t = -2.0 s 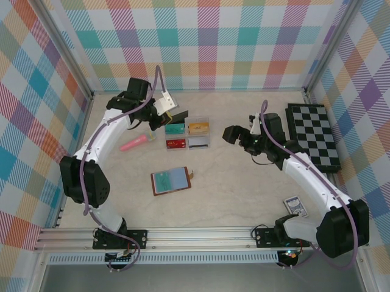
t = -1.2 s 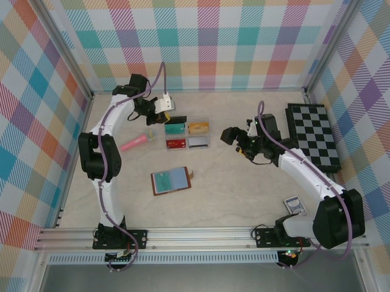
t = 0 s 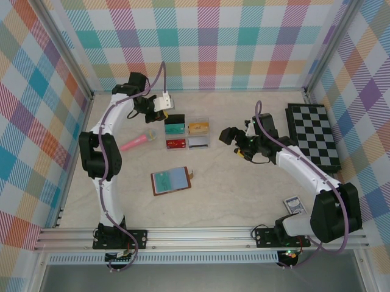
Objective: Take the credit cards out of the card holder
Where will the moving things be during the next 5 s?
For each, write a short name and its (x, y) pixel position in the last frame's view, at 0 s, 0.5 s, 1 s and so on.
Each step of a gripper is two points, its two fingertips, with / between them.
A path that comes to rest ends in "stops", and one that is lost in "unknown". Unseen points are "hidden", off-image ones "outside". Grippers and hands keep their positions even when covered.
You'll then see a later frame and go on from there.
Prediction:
robot's left gripper: (168, 115)/(168, 115) (168, 114)/(168, 116) (169, 113)/(169, 118) (164, 99)/(167, 107) (141, 119)/(152, 123) (125, 144)/(144, 137) (139, 170)/(152, 161) (153, 179)/(157, 176) (156, 181)/(159, 179) stops
robot's right gripper: (221, 138)/(236, 149) (221, 138)/(236, 148) (221, 138)/(236, 148) (218, 140)/(233, 150) (185, 158)/(204, 158) (167, 174)/(180, 173) (166, 174)/(171, 173) (169, 175)/(172, 175) stops

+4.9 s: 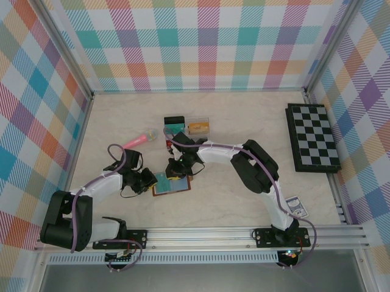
teal credit card: (163, 182) (165, 181) (166, 181) (167, 181) (167, 181) (168, 181) (167, 181) (166, 181) (180, 171) (185, 156) (184, 147)
robot's left gripper: (156, 182)/(158, 181) (156, 182)/(157, 181) (155, 183)/(158, 181) (156, 182)/(158, 181) (157, 177)/(158, 176) (161, 180)/(161, 180) (160, 180)/(160, 180) (160, 180)/(160, 180) (160, 180)/(162, 179) (167, 157)/(173, 151) (178, 148)/(181, 144)
robot's right gripper: (168, 177)/(171, 177) (168, 177)/(169, 177) (169, 176)/(169, 176) (174, 175)/(174, 175) (174, 174)/(175, 174) (172, 175)/(176, 175) (171, 177)/(174, 177) (173, 175)/(173, 175) (186, 167)/(186, 167) (194, 150)/(194, 150) (190, 141)/(190, 141)

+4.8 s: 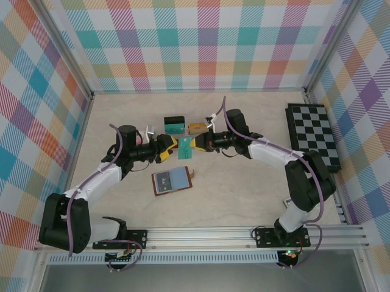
teal credit card: (185, 148) (183, 145) (179, 140) (175, 134) (177, 134) (186, 131) (193, 120) (179, 108) (171, 117) (174, 125) (174, 126)
robot's left gripper: (174, 150)/(178, 143) (182, 144)/(183, 142) (181, 138)/(181, 138) (175, 132)/(175, 132) (174, 133)/(174, 133) (163, 146)/(173, 137) (148, 154)/(163, 144) (142, 164)/(159, 155) (140, 167)/(158, 158) stops
robot's right gripper: (192, 144)/(192, 144) (189, 141)/(189, 141) (188, 141)/(191, 144) (181, 137)/(183, 140) (182, 138)/(182, 138) (190, 138)/(190, 138) (200, 125)/(200, 125) (187, 111)/(187, 111) (180, 117)/(180, 117) (183, 124)/(183, 124) (184, 124)/(184, 124)

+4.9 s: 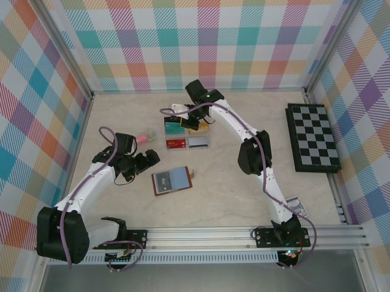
robot's left gripper: (140, 169)/(158, 160) (140, 170)/(158, 161) (140, 170)/(158, 161) (140, 172)/(158, 163) (141, 175)/(158, 167) (146, 182)/(160, 173) (154, 181)/(161, 177) (156, 182)/(163, 177) stops
robot's right gripper: (184, 123)/(184, 123) (184, 124)/(184, 122) (182, 125)/(183, 120) (185, 123)/(190, 113) (193, 140)/(204, 135) (177, 163)/(188, 162) (173, 166)/(183, 165) (176, 169)/(186, 169) stops

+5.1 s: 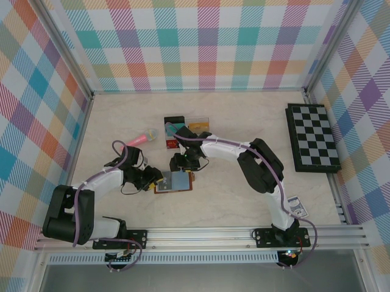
black VIP credit card: (165, 181) (165, 181) (166, 180) (168, 180) (168, 179) (172, 179) (175, 179) (177, 179) stops
robot's left gripper: (159, 181)/(164, 178) (161, 182)/(165, 178) (162, 179)/(166, 177) (167, 174)/(170, 171) (168, 174)/(171, 172) (174, 173)/(179, 169) (175, 173)/(179, 169) (175, 174)/(180, 170) (172, 175)/(175, 173) stops
robot's right gripper: (175, 170)/(184, 170) (174, 170)/(184, 170) (174, 170)/(184, 170) (172, 167)/(182, 167) (180, 156)/(192, 157) (183, 155)/(195, 156) (183, 156)/(195, 157) (182, 157)/(192, 158) (181, 168)/(187, 168) (182, 171)/(187, 171) (182, 172)/(187, 172)

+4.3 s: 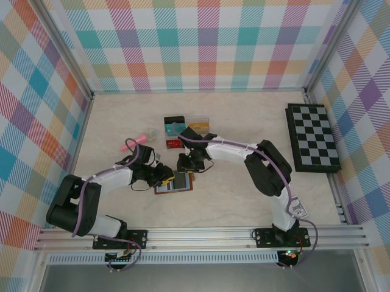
black VIP credit card: (179, 179) (178, 179) (178, 179) (177, 179) (178, 179) (176, 179) (173, 179) (174, 180) (174, 180) (172, 180) (168, 180)
robot's left gripper: (172, 177)/(175, 175) (173, 177)/(176, 175) (174, 177)/(176, 175) (171, 177)/(173, 176) (173, 178)/(174, 177) (172, 177)/(172, 177) (167, 176)/(167, 176) (166, 178)/(166, 178) (165, 178)/(168, 176) (168, 178)/(170, 177) (164, 177)/(164, 177)
robot's right gripper: (181, 170)/(187, 170) (182, 172)/(187, 172) (182, 172)/(186, 172) (182, 172)/(186, 172) (182, 172)/(186, 172) (182, 172)/(186, 172) (181, 170)/(185, 170) (178, 174)/(181, 173) stops

